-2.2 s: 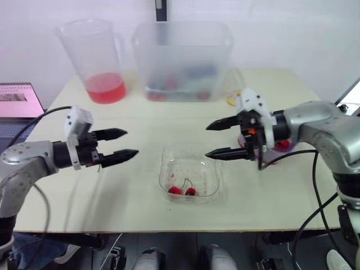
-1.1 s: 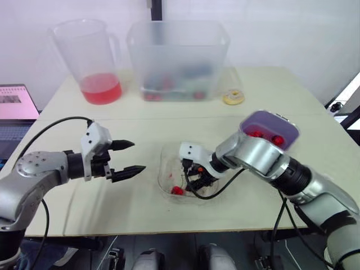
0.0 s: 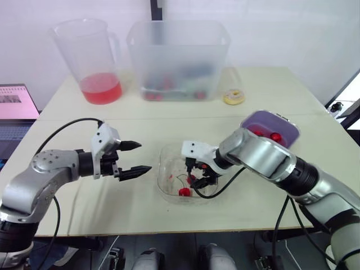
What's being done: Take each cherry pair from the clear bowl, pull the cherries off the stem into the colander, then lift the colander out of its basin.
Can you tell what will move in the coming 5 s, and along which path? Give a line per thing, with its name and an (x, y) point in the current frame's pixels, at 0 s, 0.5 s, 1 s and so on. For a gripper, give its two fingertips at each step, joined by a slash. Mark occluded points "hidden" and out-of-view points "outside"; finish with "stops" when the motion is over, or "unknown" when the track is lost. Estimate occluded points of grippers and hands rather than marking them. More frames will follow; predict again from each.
red cherry: (191, 180) (188, 165) (184, 149) (182, 113) (182, 87) (184, 85) (181, 89) (178, 93) (173, 97) (162, 100) (158, 104)
red cherry: (184, 192) (180, 180) (175, 167) (172, 130) (170, 103) (172, 98) (169, 101) (167, 103) (163, 105) (150, 107) (144, 114)
forked green cherry stem: (182, 179) (177, 165) (172, 150) (173, 112) (175, 85) (177, 81) (176, 82) (174, 83) (170, 85) (158, 88) (153, 93)
left gripper: (142, 145)/(152, 167) (142, 134)/(153, 154) (142, 122)/(154, 140) (153, 88)/(169, 101) (166, 67)/(180, 73) (176, 73)/(179, 74) (177, 72)/(179, 73) (177, 70)/(179, 72) (175, 69)/(177, 71) (162, 71)/(164, 73) (158, 76)/(160, 77)
right gripper: (189, 175)/(190, 186) (186, 159)/(186, 170) (183, 144)/(181, 154) (181, 107)/(178, 117) (181, 81)/(176, 91) (183, 79)/(178, 88) (184, 84)/(177, 94) (184, 88)/(176, 100) (185, 90)/(175, 104) (182, 90)/(171, 106) (154, 99)/(148, 106)

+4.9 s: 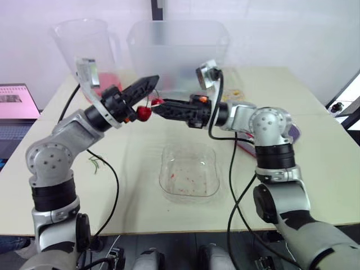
red cherry: (157, 104) (160, 105) (165, 106) (170, 111) (178, 116) (192, 120) (244, 112) (271, 123) (266, 133) (265, 132) hidden
red cherry: (143, 114) (146, 115) (150, 115) (155, 120) (157, 123) (155, 120) (152, 120) (150, 124) (151, 118) (154, 108) (156, 107)
forked green cherry stem: (152, 93) (155, 93) (159, 94) (163, 98) (164, 101) (163, 100) (161, 101) (160, 106) (160, 101) (163, 89) (166, 89)
left gripper: (157, 75)/(159, 77) (160, 76)/(161, 78) (163, 77)/(164, 78) (167, 81)/(168, 83) (169, 84)/(171, 85) (168, 80)/(170, 82) (166, 80)/(168, 82) (165, 87)/(167, 88) (166, 81)/(168, 83) (169, 67)/(171, 69) (172, 67)/(174, 68)
right gripper: (160, 100)/(151, 109) (150, 102)/(146, 107) (153, 104)/(148, 108) (157, 108)/(153, 112) (165, 115)/(162, 119) (178, 121)/(177, 125) (234, 112)/(232, 118) (268, 122)/(264, 130) (273, 105)/(265, 121) (206, 100)/(199, 113) (172, 103)/(167, 112)

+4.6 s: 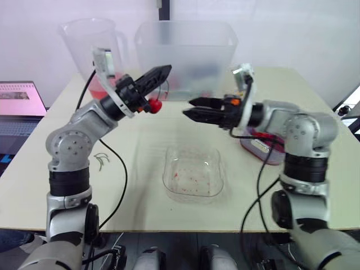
red cherry: (155, 106) (157, 107) (157, 110) (162, 122) (181, 128) (242, 129) (276, 138) (279, 143) (279, 143) (279, 143) hidden
forked green cherry stem: (164, 87) (167, 89) (168, 92) (167, 95) (165, 96) (156, 110) (146, 121) (120, 148) (100, 167) (93, 172) (91, 173)
left gripper: (170, 65)/(172, 66) (173, 67)/(174, 69) (173, 71)/(175, 73) (173, 73)/(175, 75) (172, 75)/(174, 77) (164, 91)/(166, 93) (155, 103)/(157, 105) (129, 131)/(130, 133) (103, 139)/(109, 144) (88, 123)/(101, 132) (112, 136)/(121, 154)
right gripper: (188, 102)/(182, 112) (168, 104)/(163, 112) (154, 107)/(150, 114) (159, 119)/(155, 125) (178, 125)/(176, 131) (241, 126)/(238, 132) (272, 107)/(263, 120) (224, 108)/(225, 132) (203, 115)/(209, 141) (222, 112)/(222, 135) (241, 133)/(238, 157)

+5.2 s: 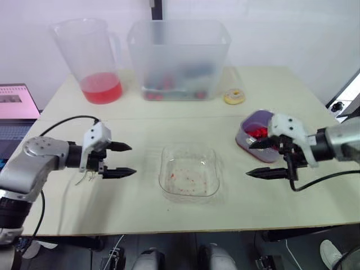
red cherry: (265, 132) (265, 132) (265, 132) (265, 132) (269, 127) (275, 119) (281, 113) (284, 112) (276, 105) (262, 91) hidden
purple colander: (269, 136) (269, 136) (269, 136) (269, 136) (272, 131) (276, 123) (282, 116) (285, 116) (274, 108) (255, 92) (212, 113)
left gripper: (133, 148)/(137, 171) (148, 115)/(154, 141) (150, 119)/(160, 145) (151, 120)/(162, 145) (153, 117)/(165, 142) (158, 114)/(170, 139) (161, 112)/(172, 136) (163, 111)/(172, 136) (157, 116)/(168, 139) (148, 122)/(159, 144) (127, 133)/(143, 151)
right gripper: (248, 147)/(246, 173) (291, 118)/(276, 138) (270, 129)/(258, 145) (260, 137)/(252, 148) (262, 137)/(256, 143) (266, 131)/(262, 136) (271, 123)/(268, 127) (274, 120)/(271, 123) (265, 115)/(262, 118) (250, 106)/(246, 111) (213, 126)/(211, 131)

